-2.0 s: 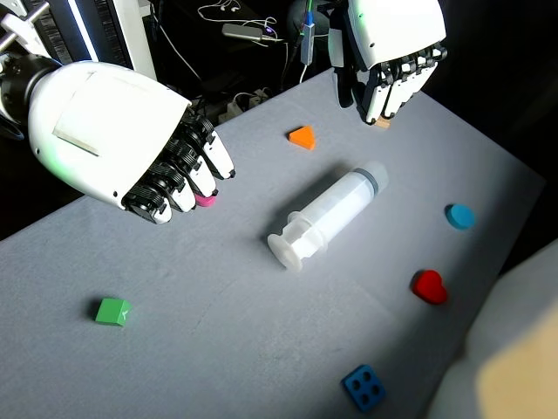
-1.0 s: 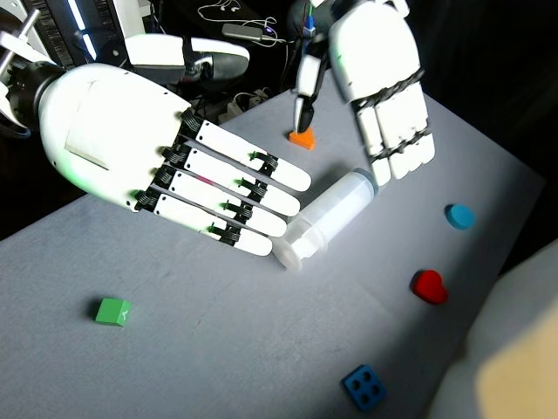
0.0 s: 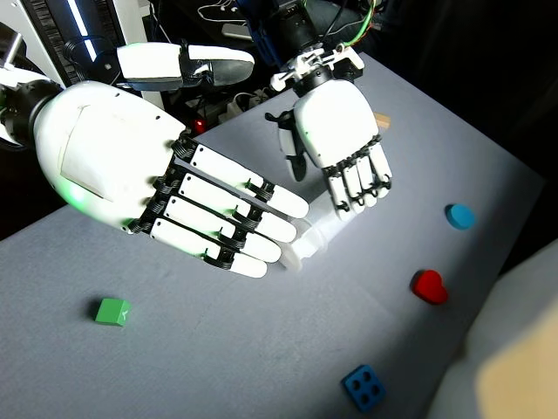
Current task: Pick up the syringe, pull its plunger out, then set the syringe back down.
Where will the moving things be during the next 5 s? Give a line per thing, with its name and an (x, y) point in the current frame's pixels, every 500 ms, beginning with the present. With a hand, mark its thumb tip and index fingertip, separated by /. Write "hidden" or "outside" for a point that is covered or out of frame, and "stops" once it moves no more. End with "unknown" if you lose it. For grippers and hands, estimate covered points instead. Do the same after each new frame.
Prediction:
large translucent plastic syringe: (328, 215) (328, 215) (328, 215) (328, 215) (328, 215) (328, 215) (328, 215) (328, 215) (326, 213) (325, 209) (360, 199)
left robot hand: (254, 65)/(308, 210) (254, 64)/(308, 209) (255, 63)/(309, 209) (255, 63)/(309, 209) (255, 63)/(309, 209) (255, 63)/(309, 209) (255, 63)/(309, 209) (255, 62)/(309, 208) (256, 64)/(309, 208) (255, 69)/(308, 208) (242, 123)/(309, 222)
right robot hand: (299, 181)/(345, 218) (303, 185)/(349, 223) (306, 188)/(352, 227) (304, 192)/(356, 231) (298, 196)/(355, 240) (296, 206)/(353, 247) (296, 213)/(351, 256) (299, 213)/(346, 253) (300, 212)/(340, 245) (298, 208)/(335, 244) (323, 196)/(369, 234)

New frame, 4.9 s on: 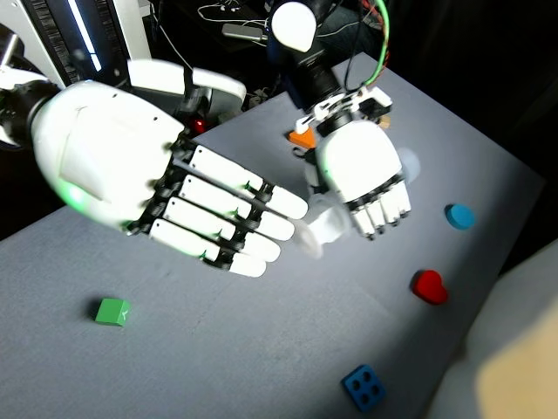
large translucent plastic syringe: (358, 200) (367, 193) (369, 187) (371, 180) (372, 179) (372, 178) (373, 177) (369, 174) (361, 179) (351, 186) (342, 193)
left robot hand: (241, 104)/(307, 211) (248, 197)/(316, 263) (262, 187)/(328, 250) (275, 177)/(341, 238) (305, 164)/(379, 223) (315, 179)/(384, 235) (320, 187)/(384, 238) (318, 192)/(366, 227) (307, 200)/(346, 226) (292, 208)/(324, 229) (278, 217)/(304, 232)
right robot hand: (322, 198)/(367, 235) (330, 187)/(378, 230) (331, 181)/(380, 225) (332, 176)/(382, 219) (333, 175)/(383, 217) (333, 175)/(383, 217) (333, 175)/(383, 218) (330, 177)/(378, 219) (326, 179)/(374, 222) (321, 181)/(369, 225) (317, 183)/(366, 227)

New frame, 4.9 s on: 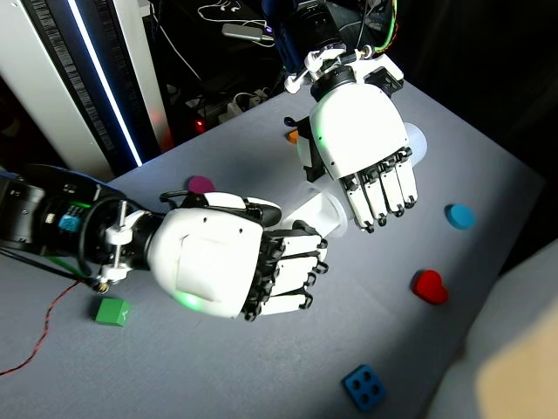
large translucent plastic syringe: (343, 192) (337, 198) (330, 205) (322, 210) (324, 208) (335, 207) (325, 216) (310, 227) (294, 238) (286, 245) (280, 251)
left robot hand: (281, 215)/(307, 230) (267, 225)/(292, 240) (254, 235)/(276, 250) (245, 248)/(267, 264) (245, 255)/(267, 272) (252, 246)/(321, 347) (249, 223)/(329, 350) (243, 196)/(323, 331) (237, 170)/(316, 312) (237, 164)/(316, 307) (238, 162)/(318, 307)
right robot hand: (316, 183)/(365, 227) (318, 184)/(368, 228) (318, 184)/(369, 228) (318, 185)/(369, 228) (323, 182)/(375, 223) (328, 179)/(379, 217) (319, 190)/(366, 227) (307, 204)/(349, 242) (295, 218)/(332, 257) (283, 223)/(330, 267) (273, 226)/(331, 276)

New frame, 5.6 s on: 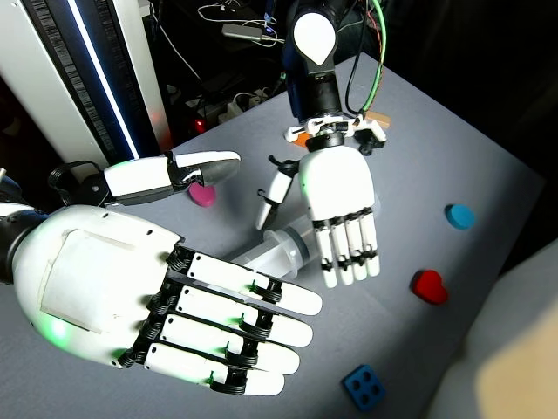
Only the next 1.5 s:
left robot hand: (240, 161)/(321, 306) (237, 153)/(321, 299) (228, 151)/(277, 249) (222, 183)/(222, 210)
right robot hand: (260, 230)/(332, 287) (282, 220)/(369, 273) (309, 182)/(377, 211) (342, 166)/(363, 169)

